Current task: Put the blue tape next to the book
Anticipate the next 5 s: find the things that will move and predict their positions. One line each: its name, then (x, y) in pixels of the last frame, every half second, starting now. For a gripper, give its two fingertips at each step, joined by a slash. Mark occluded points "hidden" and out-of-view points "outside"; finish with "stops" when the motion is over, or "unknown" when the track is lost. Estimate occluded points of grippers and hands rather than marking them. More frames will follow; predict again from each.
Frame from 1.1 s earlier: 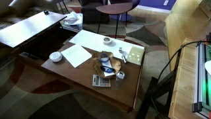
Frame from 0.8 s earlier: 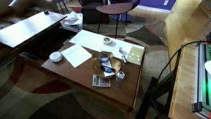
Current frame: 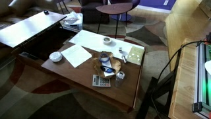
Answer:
blue tape roll: (104, 58) (104, 58) (104, 58) (104, 58) (104, 58) (104, 58) (104, 58) (104, 57) (103, 57) (102, 56) (102, 49)
gripper: outside outside (129, 9)/(122, 11) (127, 11)/(120, 14) (123, 32)/(115, 35) (120, 41)/(113, 45) (116, 43)/(109, 47) (111, 51)/(106, 55) (109, 54)/(105, 56) (106, 55)/(105, 55) (105, 46)/(105, 47)

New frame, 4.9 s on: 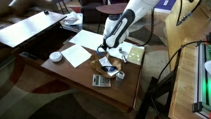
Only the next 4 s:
blue tape roll: (102, 51) (103, 44) (114, 38) (119, 36) (126, 37) (125, 39) (127, 41) (128, 43) (128, 46)
gripper: (105, 49)/(104, 50) (106, 43)/(105, 43) (118, 36)/(117, 37) (123, 35)/(122, 36) (132, 35)/(131, 35) (130, 39)/(129, 39) (132, 41)/(131, 41) (133, 43)/(132, 43) (132, 43)/(130, 43)

